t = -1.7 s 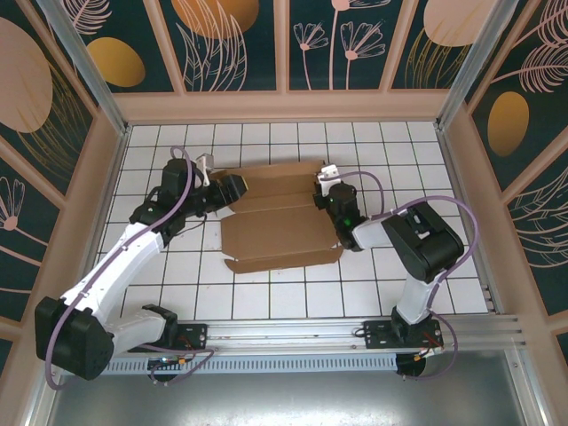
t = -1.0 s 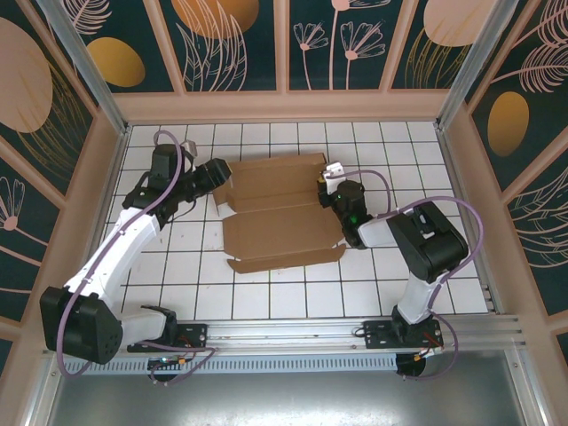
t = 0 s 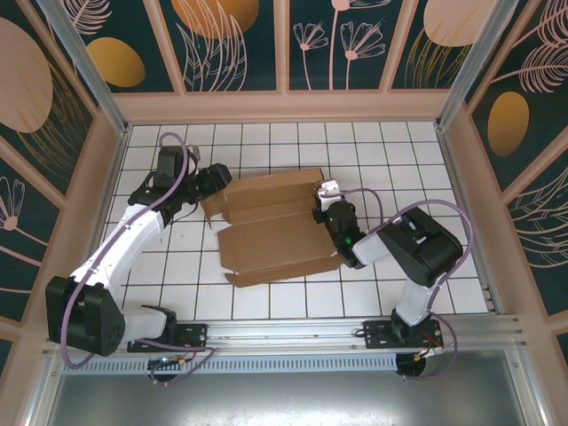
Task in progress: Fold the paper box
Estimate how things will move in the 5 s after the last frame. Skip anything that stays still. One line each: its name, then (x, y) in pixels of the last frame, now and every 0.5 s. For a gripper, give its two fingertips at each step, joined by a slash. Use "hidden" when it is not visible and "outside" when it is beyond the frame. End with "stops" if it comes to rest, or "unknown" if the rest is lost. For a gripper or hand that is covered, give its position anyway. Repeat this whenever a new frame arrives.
robot's left gripper: (211, 184)/(227, 174) (209, 181)/(226, 172) (212, 197)/(229, 185) (223, 199)/(234, 189) (231, 182)/(232, 180) (215, 183)/(227, 174) (226, 207)/(227, 206) (217, 198)/(217, 198) (219, 194)/(219, 194) (208, 198)/(213, 195) (192, 190)/(198, 184)

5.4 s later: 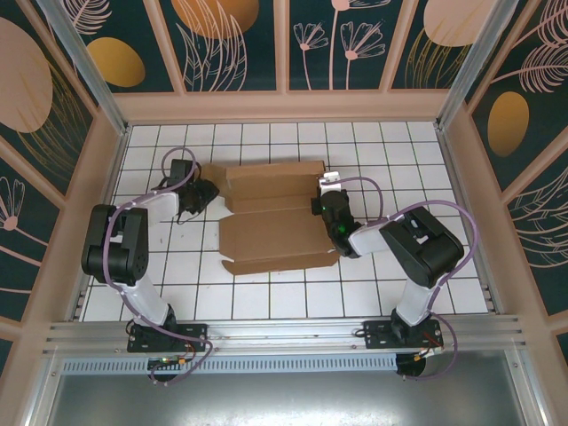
brown cardboard box: (273, 217) (273, 217) (277, 216) (284, 207) (287, 204) (288, 207) (290, 208) (293, 211) (297, 214) (296, 212) (290, 208)
robot's left gripper: (207, 200)/(214, 192) (223, 209)/(227, 204) (233, 213)/(237, 209) (210, 194)/(221, 187) (181, 174)/(196, 166) (209, 170)/(222, 166) (224, 181)/(237, 179) (227, 181)/(240, 184) (239, 182)/(250, 190) (240, 191)/(251, 201) (237, 190)/(248, 199)
robot's right gripper: (324, 185)/(324, 185) (323, 184)/(323, 184) (322, 183)/(323, 183) (337, 177)/(337, 177) stops

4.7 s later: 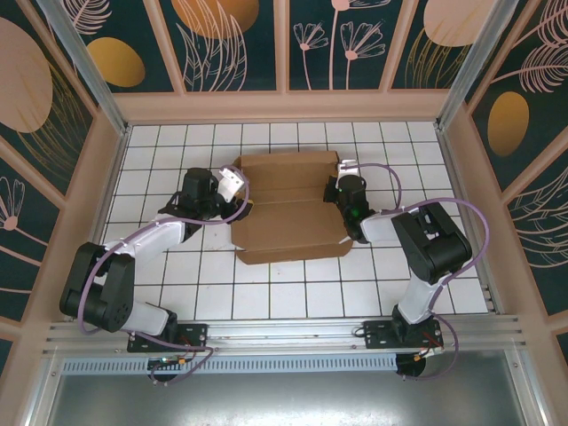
brown cardboard box: (290, 208) (290, 208) (290, 208) (288, 208) (285, 208) (277, 205) (270, 203) (272, 204) (276, 209) (280, 213) (282, 216)
robot's left gripper: (240, 191)/(251, 202) (232, 187)/(243, 196) (214, 178)/(224, 183) (227, 180)/(238, 187) (232, 176)/(241, 181) (229, 171)/(231, 172) (223, 170)/(224, 170) (220, 171)/(228, 171) (210, 185)/(231, 181) (217, 192)/(237, 189) (207, 181)/(228, 177)
robot's right gripper: (334, 176)/(335, 176) (334, 177)/(334, 177) (333, 177)/(334, 177) (332, 177)/(332, 177) (330, 177)/(330, 177) (326, 178)/(327, 178) (322, 178)/(322, 178) (323, 178)/(323, 178) (324, 180)/(325, 180) (326, 185)/(329, 185) (320, 192)/(338, 190)

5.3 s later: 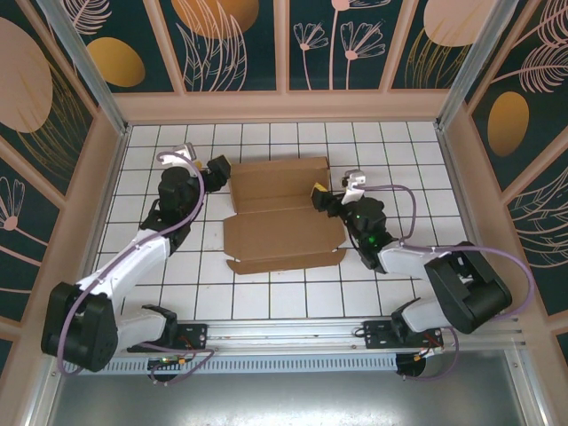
brown cardboard box: (282, 216) (282, 216) (282, 216) (282, 215) (281, 215) (281, 215) (280, 201) (271, 198) (271, 198) (264, 193) (258, 187)
robot's left gripper: (200, 163)/(221, 157) (208, 165)/(224, 157) (215, 181)/(226, 174) (213, 180)/(228, 171) (190, 153)/(208, 147) (185, 160)/(204, 153) (175, 156)/(196, 149) (166, 155)/(188, 146) (171, 157)/(192, 148) stops
robot's right gripper: (318, 184)/(341, 179) (318, 144)/(340, 146) (317, 162)/(336, 164) (319, 162)/(340, 163) (328, 151)/(328, 151) (318, 155)/(318, 155) (331, 142)/(334, 142) (342, 187)/(346, 188) (305, 140)/(308, 140) (311, 151)/(313, 151) (318, 210)/(322, 210)

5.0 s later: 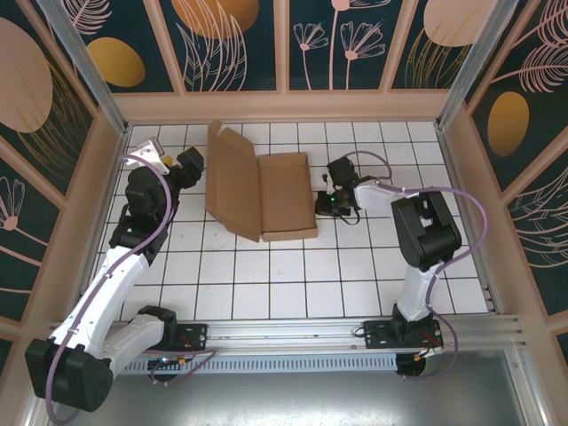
brown cardboard box: (258, 187) (254, 186) (250, 195) (244, 215) (242, 220) (244, 215) (271, 207) (271, 207) (272, 192) (271, 186) (271, 184)
robot's left gripper: (170, 157)/(192, 148) (170, 157)/(192, 148) (174, 158)/(195, 150) (178, 158)/(199, 150) (179, 158)/(199, 150) (179, 158)/(199, 150) (179, 158)/(199, 150) (178, 158)/(198, 150) (177, 157)/(198, 149) (177, 158)/(198, 150) (188, 164)/(209, 156)
robot's right gripper: (319, 210)/(322, 210) (296, 157)/(308, 155) (284, 155)/(297, 153) (294, 197)/(307, 195) (276, 199)/(287, 192) (281, 195)/(290, 190) (318, 198)/(328, 196) (318, 197)/(336, 194) (321, 203)/(329, 202) (316, 213)/(326, 213) (314, 168)/(336, 166)

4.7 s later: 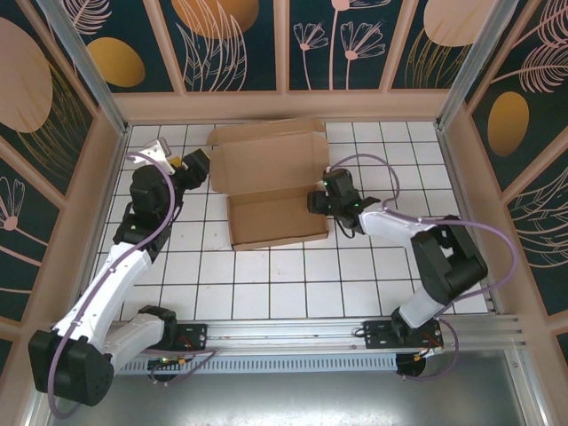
brown cardboard box: (271, 184) (271, 184) (271, 184) (270, 183) (270, 182) (270, 181) (270, 183) (271, 183) (279, 182) (286, 186) (286, 186)
robot's left gripper: (179, 158)/(200, 150) (191, 161)/(211, 154) (193, 161)/(210, 156) (208, 167)/(219, 164) (213, 167)/(214, 166) (219, 163)/(219, 162) (222, 170)/(222, 170) (221, 171)/(221, 171) (227, 170)/(228, 170) (232, 170)/(234, 171) (223, 160)/(241, 167)
robot's right gripper: (313, 200)/(331, 199) (325, 147)/(347, 145) (319, 157)/(328, 156) (318, 155)/(321, 154) (314, 158)/(314, 158) (311, 156)/(312, 156) (308, 157)/(309, 157) (313, 160)/(316, 160) (316, 161)/(329, 159) (322, 149)/(337, 145) (334, 149)/(348, 145)

